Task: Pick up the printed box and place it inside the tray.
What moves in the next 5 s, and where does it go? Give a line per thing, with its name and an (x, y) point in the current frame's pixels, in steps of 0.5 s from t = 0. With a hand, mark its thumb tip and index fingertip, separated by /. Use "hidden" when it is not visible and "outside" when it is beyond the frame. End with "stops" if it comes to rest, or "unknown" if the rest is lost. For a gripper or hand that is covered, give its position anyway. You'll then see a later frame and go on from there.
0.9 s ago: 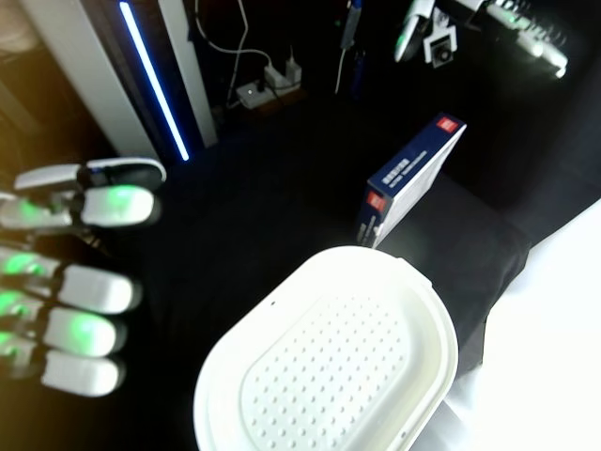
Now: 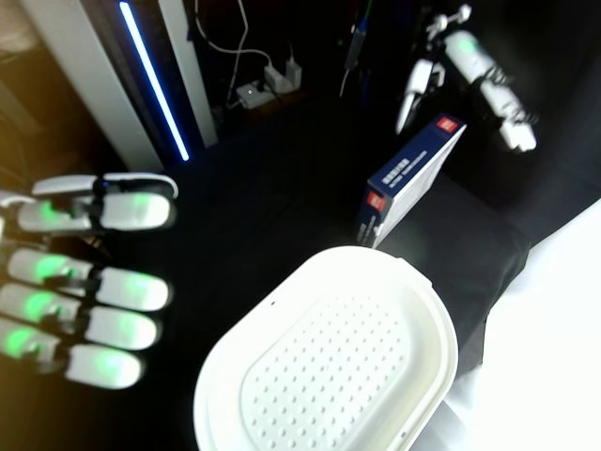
blue and white printed box: (408, 184) (405, 183) (404, 182) (405, 157) (407, 115) (383, 118) (353, 140) (331, 155) (337, 170) (347, 179) (339, 246)
left robot hand: (175, 187)/(173, 211) (179, 190)/(181, 217) (179, 193)/(188, 229) (188, 203)/(210, 252) (203, 217)/(242, 282) (239, 204)/(307, 266) (263, 175)/(363, 230) (280, 167)/(393, 204) (286, 179)/(351, 201) (283, 186)/(348, 210) (265, 226)/(316, 270)
right robot hand: (398, 132)/(515, 148) (385, 149)/(501, 177) (390, 157)/(447, 184) (404, 136)/(432, 163) (421, 96)/(448, 126) (410, 94)/(434, 133) (386, 108)/(408, 153) (366, 116)/(389, 163) (371, 117)/(398, 170) (343, 100)/(467, 179) (377, 60)/(499, 133)

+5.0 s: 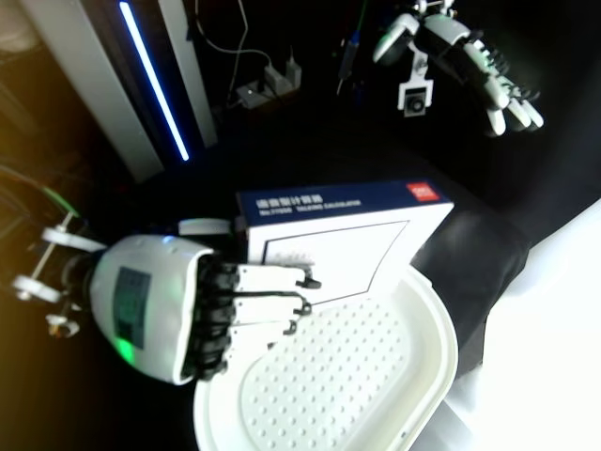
blue and white printed box: (339, 246) (336, 300) (330, 319) (308, 307) (305, 319) (312, 350) (325, 357) stops
left robot hand: (265, 226)/(316, 270) (269, 277)/(313, 330) (269, 301)/(310, 360) (270, 278)/(356, 366) (274, 287)/(367, 384) (275, 294)/(363, 421) (266, 238)/(367, 306) (232, 190)/(318, 221) (218, 154)/(289, 105) (196, 137)/(245, 85) (172, 119)/(210, 67)
right robot hand: (377, 60)/(499, 133) (372, 65)/(481, 137) (371, 70)/(471, 139) (369, 69)/(467, 141) (367, 72)/(461, 144) (366, 77)/(464, 145) (366, 74)/(464, 141) (361, 51)/(478, 114) (362, 30)/(510, 62) (354, 32)/(515, 60) (349, 35)/(497, 43)

